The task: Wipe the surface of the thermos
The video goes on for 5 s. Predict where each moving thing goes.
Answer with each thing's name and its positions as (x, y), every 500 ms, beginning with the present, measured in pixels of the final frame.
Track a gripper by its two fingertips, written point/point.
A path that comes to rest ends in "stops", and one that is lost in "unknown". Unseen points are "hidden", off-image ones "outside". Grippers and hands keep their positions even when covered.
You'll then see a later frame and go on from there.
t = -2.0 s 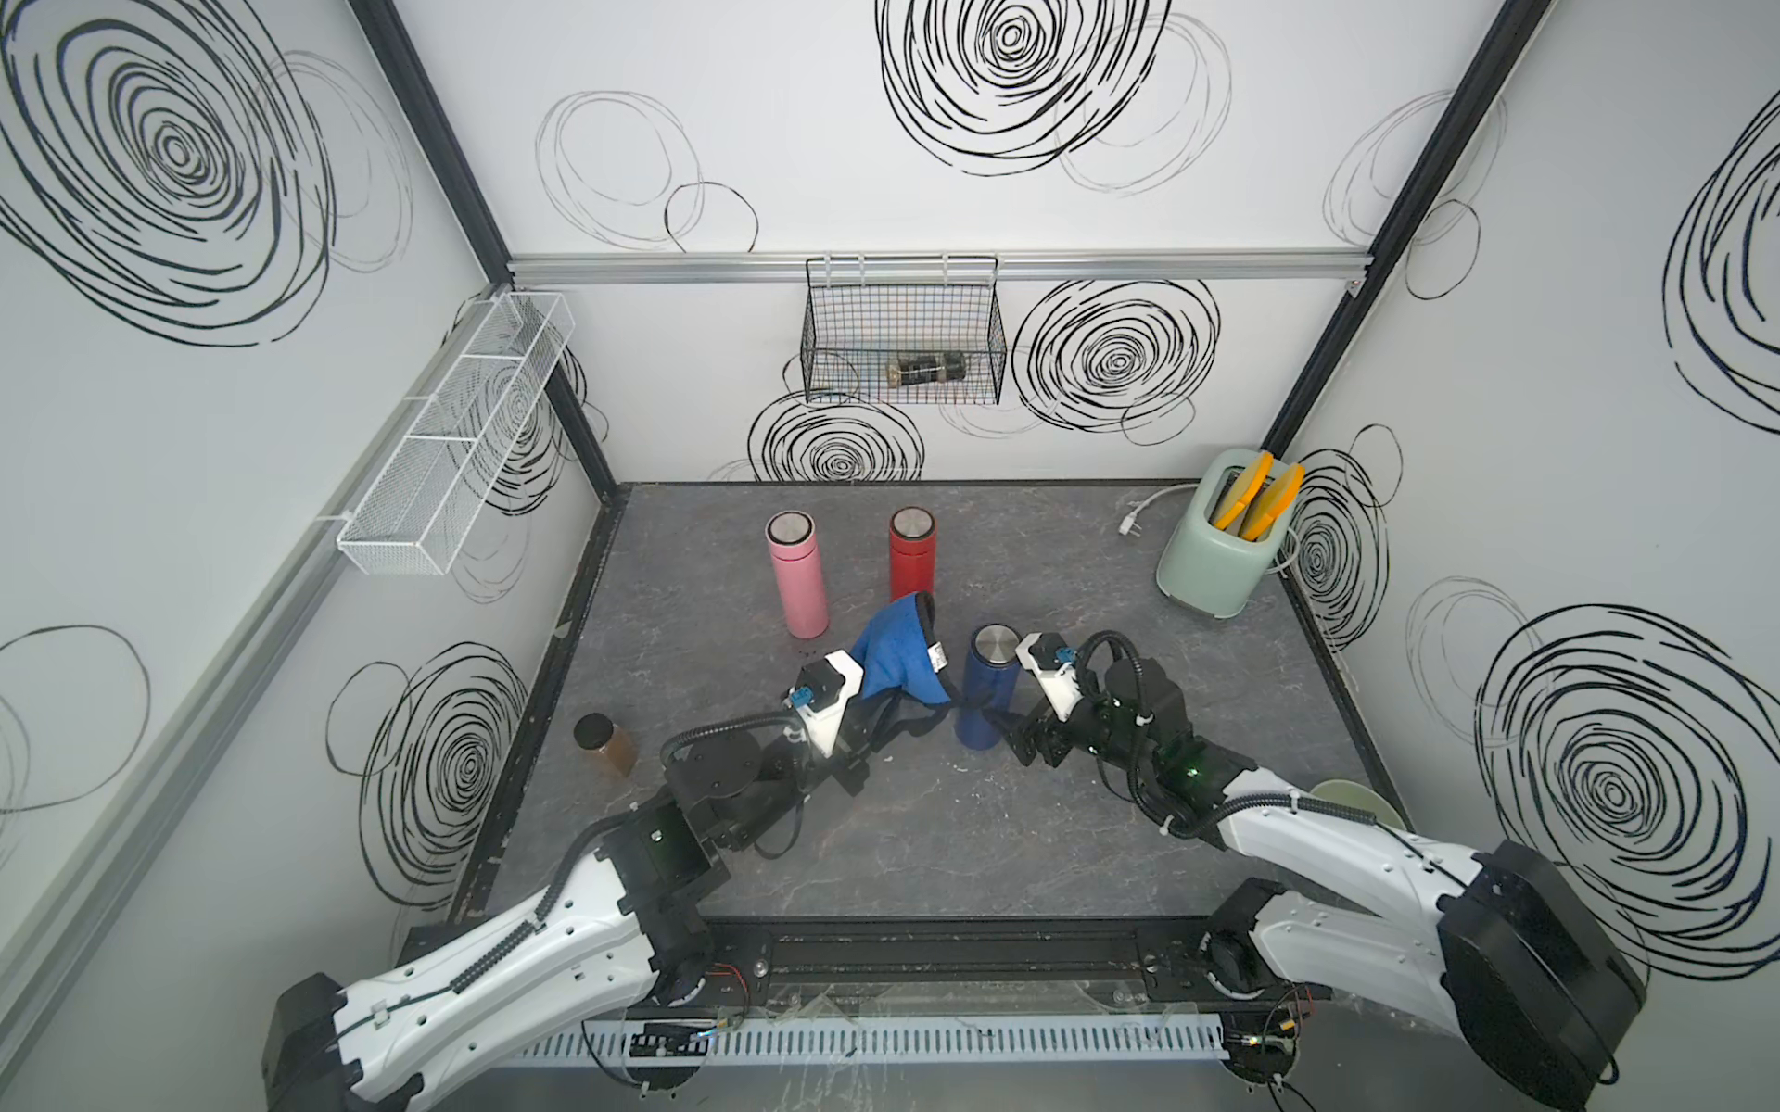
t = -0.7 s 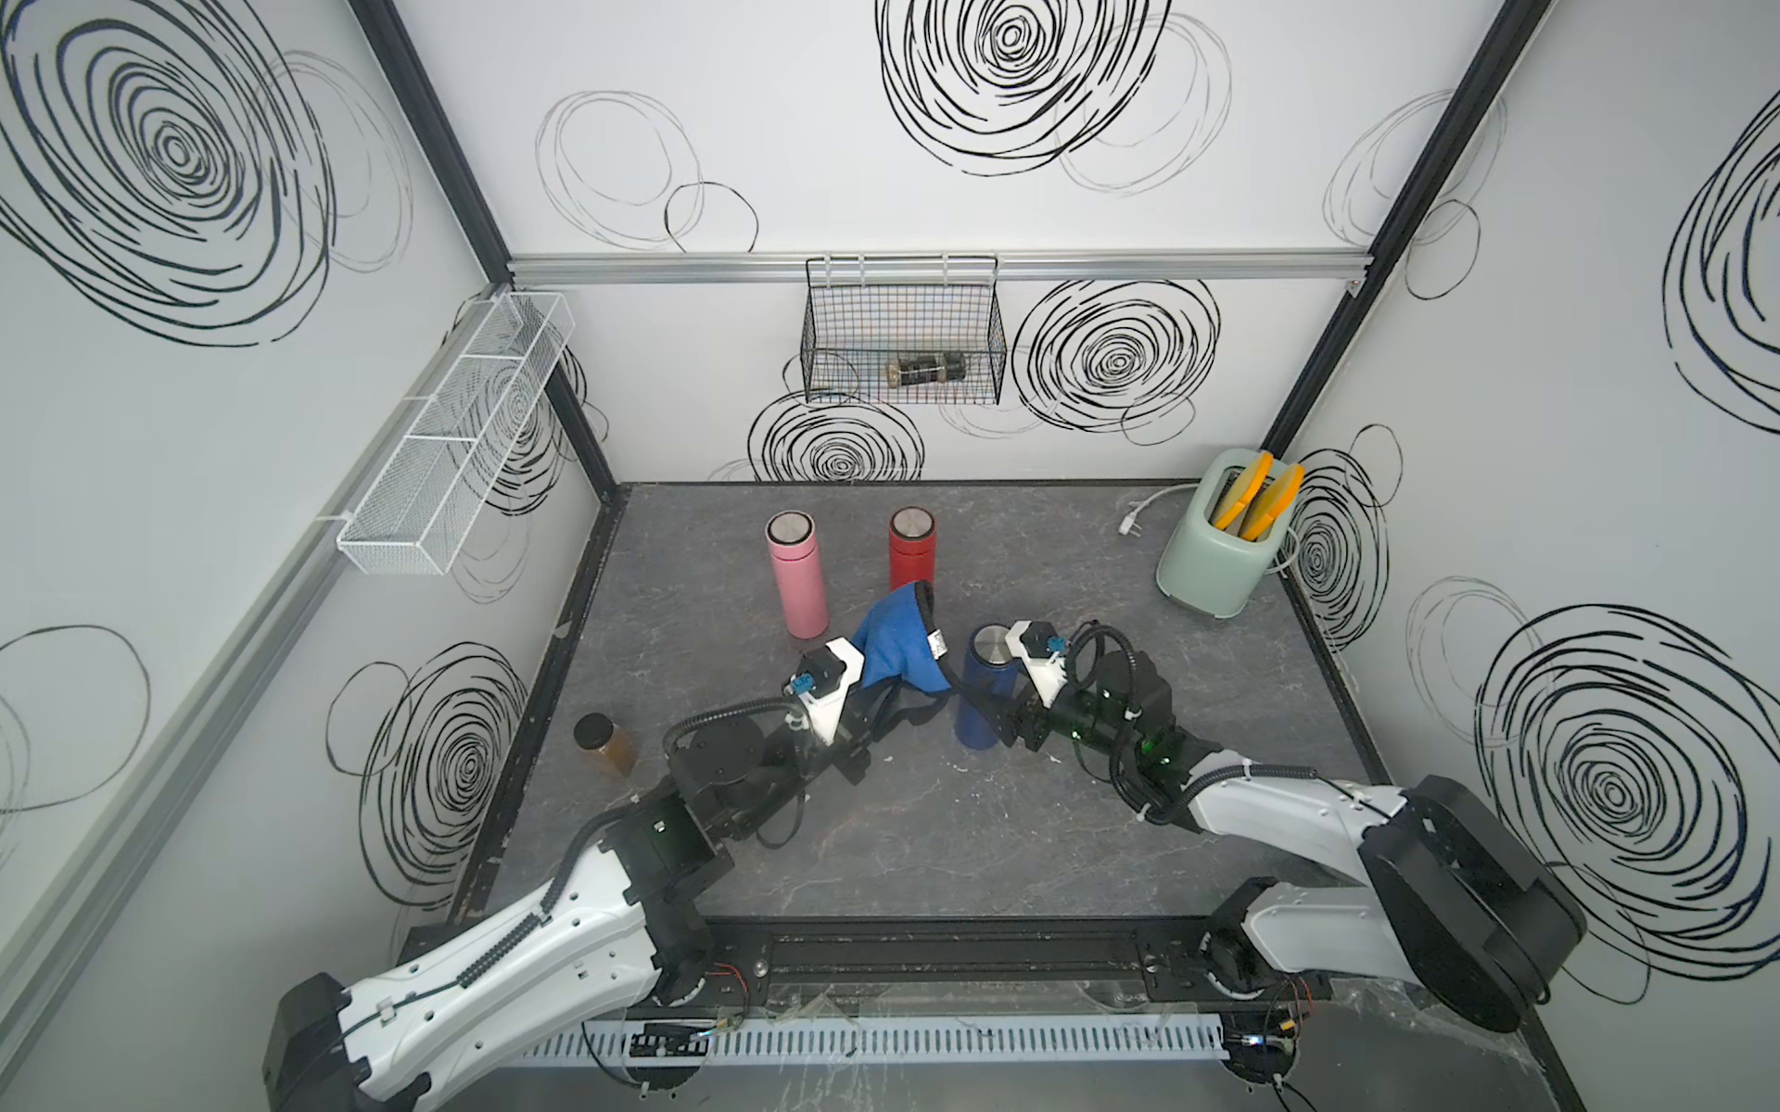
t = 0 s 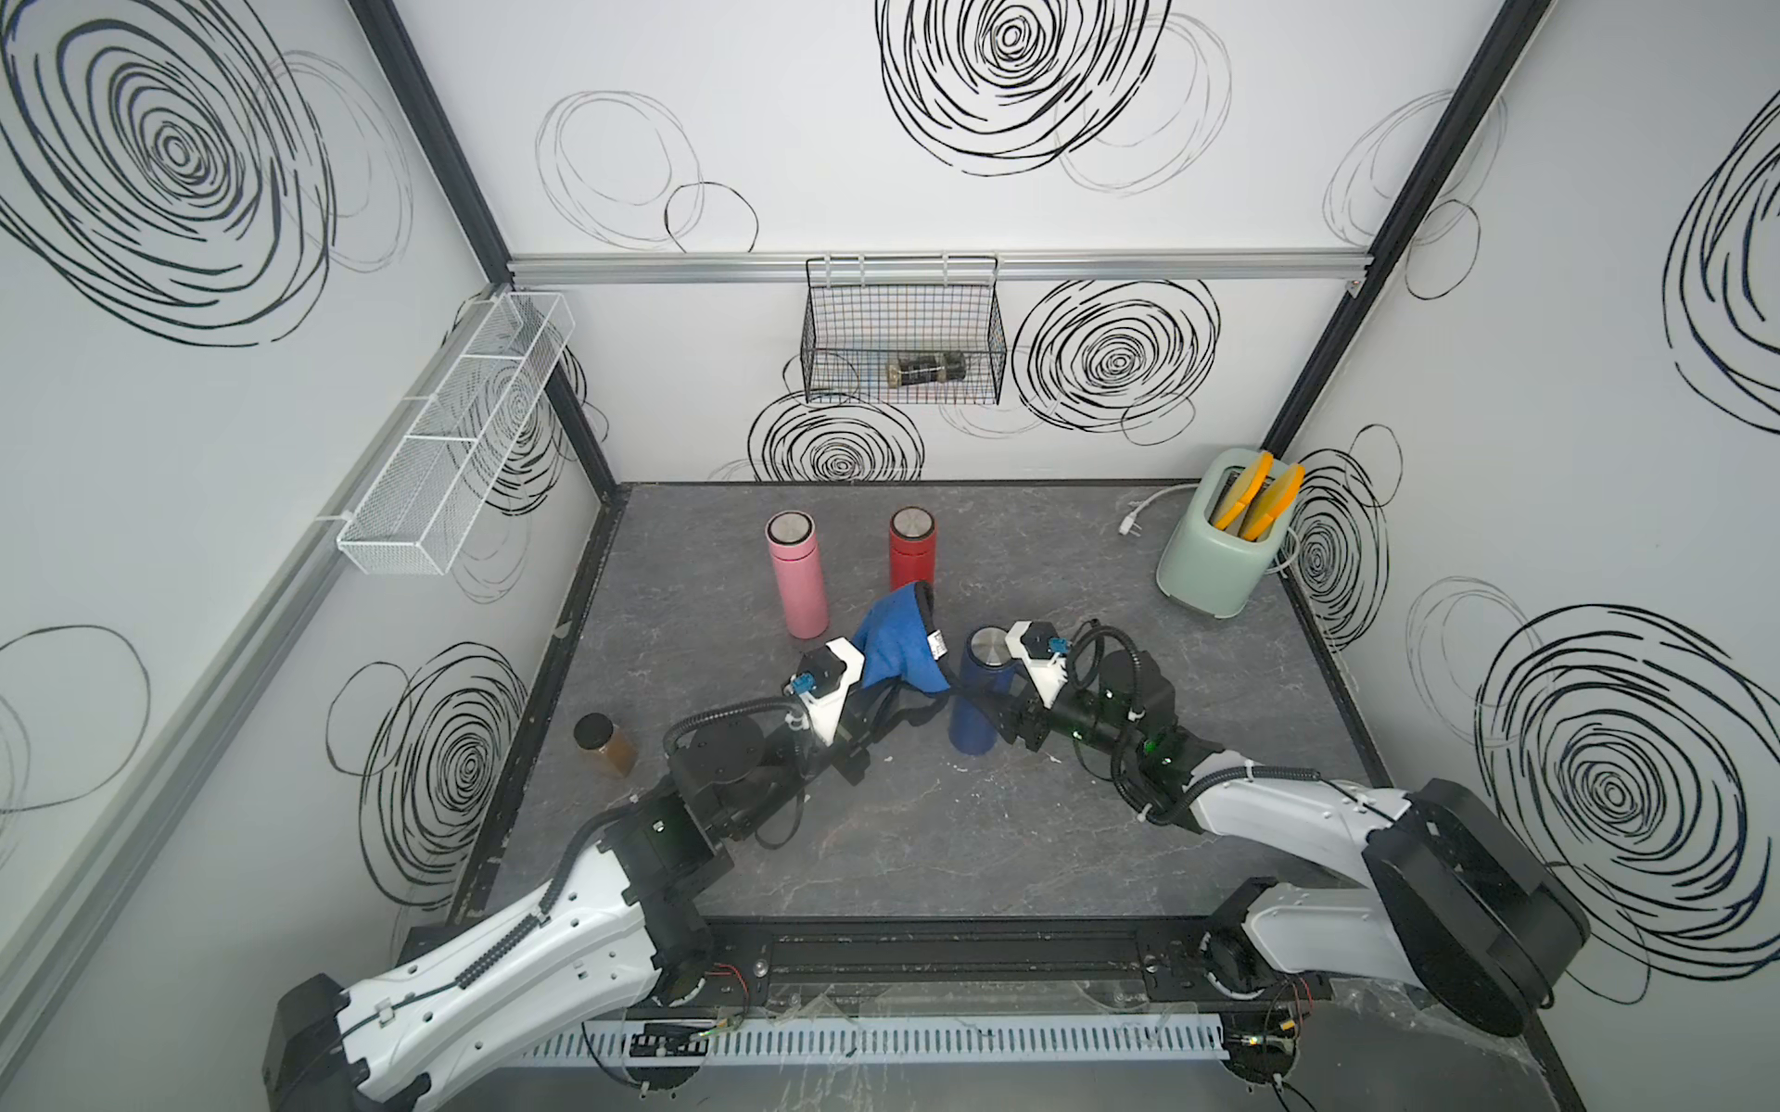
blue thermos: (979, 689) (991, 685) (992, 688) (990, 694) (989, 703) (987, 708) (991, 704) (995, 705) (1010, 688) (1039, 638) (1078, 580)
blue cloth: (898, 653) (922, 612) (953, 610) (986, 618) (1004, 612) (1004, 614) (997, 629) (1017, 612) (980, 587) (925, 580) (912, 580)
left gripper: (898, 689)/(887, 678) (915, 657)/(903, 646) (955, 654)/(945, 642) (1000, 658)/(992, 644) (1018, 646)/(1009, 632) (1014, 645)/(1005, 631) (1009, 667)/(1001, 653) (1031, 646)/(1022, 632) (992, 621)/(983, 607) (931, 620)/(923, 607) (914, 619)/(905, 605)
right gripper: (962, 695)/(998, 673) (979, 693)/(1012, 668) (980, 697)/(1014, 672) (977, 702)/(1013, 677) (975, 711)/(1012, 685) (973, 716)/(1012, 688) (975, 713)/(1014, 685) (980, 715)/(1017, 686) (994, 695)/(1035, 670) (1032, 636)/(1073, 617) (1098, 566)/(1130, 552)

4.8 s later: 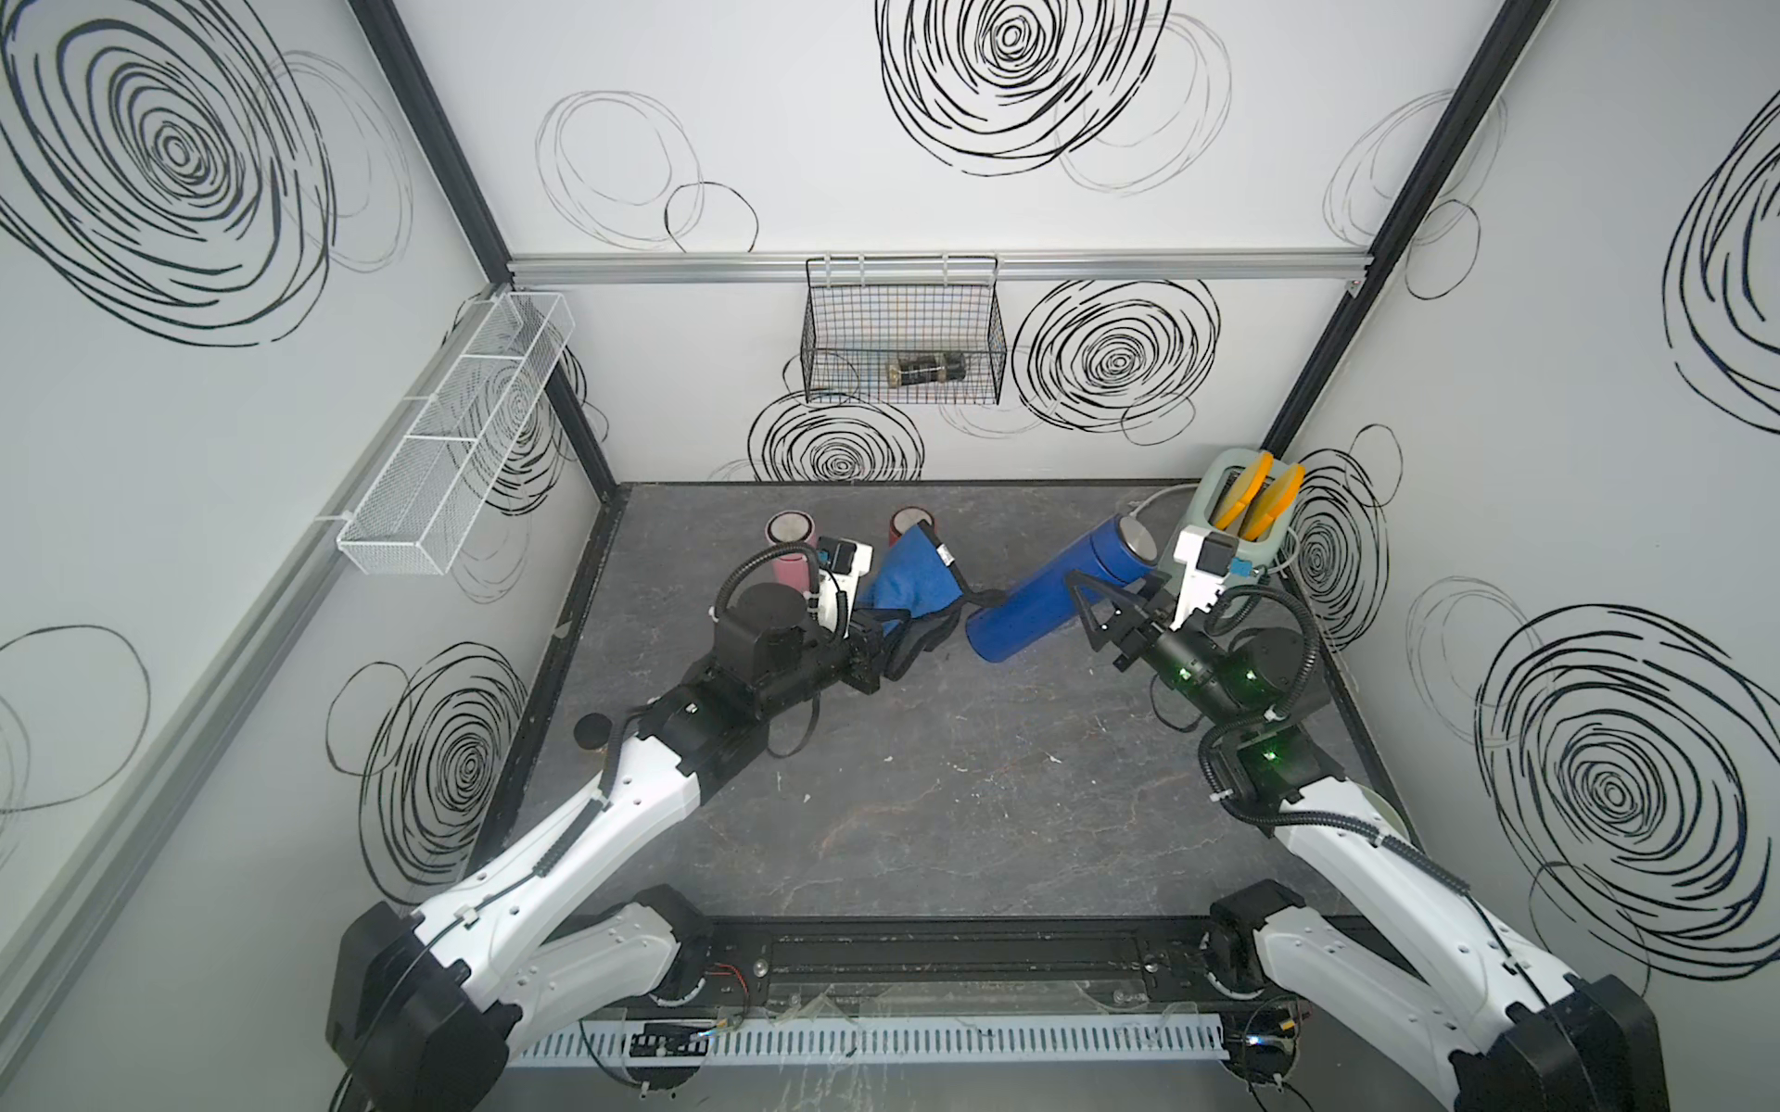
blue thermos: (1062, 589) (1097, 571) (1104, 571) (1106, 569) (1114, 563) (1116, 563) (1111, 566) (1113, 558) (1125, 547) stops
blue cloth: (915, 587) (913, 572) (947, 570) (987, 566) (998, 565) (1010, 547) (1011, 545) (999, 563) (987, 570) (989, 568) (989, 594)
left gripper: (918, 625)/(909, 612) (913, 609)/(905, 595) (946, 604)/(937, 591) (985, 600)/(976, 587) (994, 599)/(986, 585) (1006, 585)/(997, 572) (1008, 582)/(1000, 569) (997, 596)/(989, 582) (987, 604)/(979, 590) (987, 602)/(979, 588) (990, 627)/(981, 613)
right gripper: (1071, 581)/(1107, 562) (1132, 551)/(1161, 543) (1147, 551)/(1176, 545) (1153, 546)/(1181, 543) (1163, 543)/(1191, 540) (1165, 542)/(1193, 539) (1158, 543)/(1186, 541) (1164, 536)/(1191, 535) (1184, 525)/(1209, 527) (1183, 533)/(1210, 533) (1163, 524)/(1197, 524)

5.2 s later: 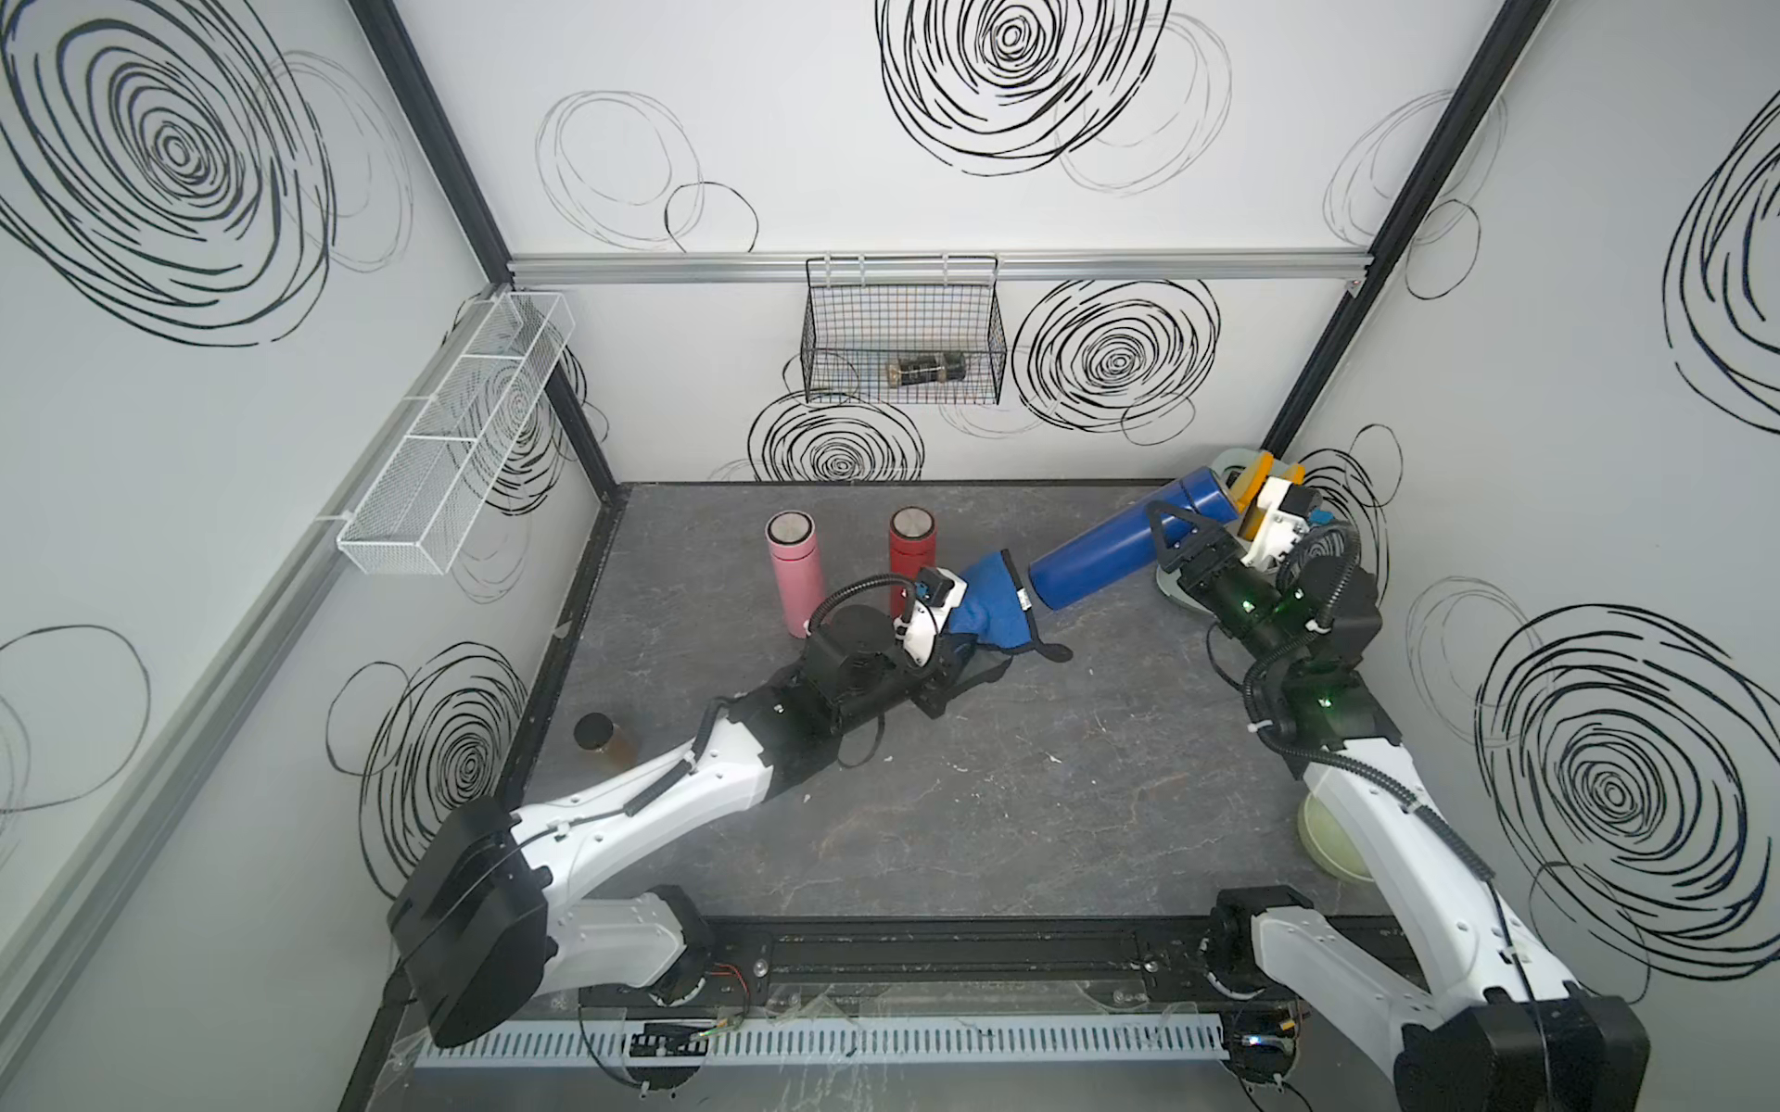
blue thermos: (1132, 539) (1104, 537) (1081, 561) (1065, 573) (1060, 584) stops
blue cloth: (987, 614) (985, 662) (974, 736) (975, 734) (954, 743) (940, 732) (935, 717) stops
left gripper: (993, 648)/(982, 634) (990, 692)/(982, 678) (984, 757)/(976, 746) (980, 760)/(972, 748) (956, 768)/(948, 757) (940, 756)/(932, 741) (915, 717)/(898, 700) (867, 674)/(831, 664) (814, 641)/(763, 637) (747, 635)/(695, 639) (715, 631)/(660, 639)
right gripper: (1154, 512)/(1190, 512) (1096, 514)/(1138, 509) (1064, 542)/(1109, 532) (1045, 556)/(1093, 548) (1033, 556)/(1084, 555) (1029, 551)/(1082, 557) (1047, 556)/(1096, 568) (1078, 580)/(1122, 593) (1109, 604)/(1150, 617) (1137, 630)/(1186, 638) (1154, 641)/(1205, 646)

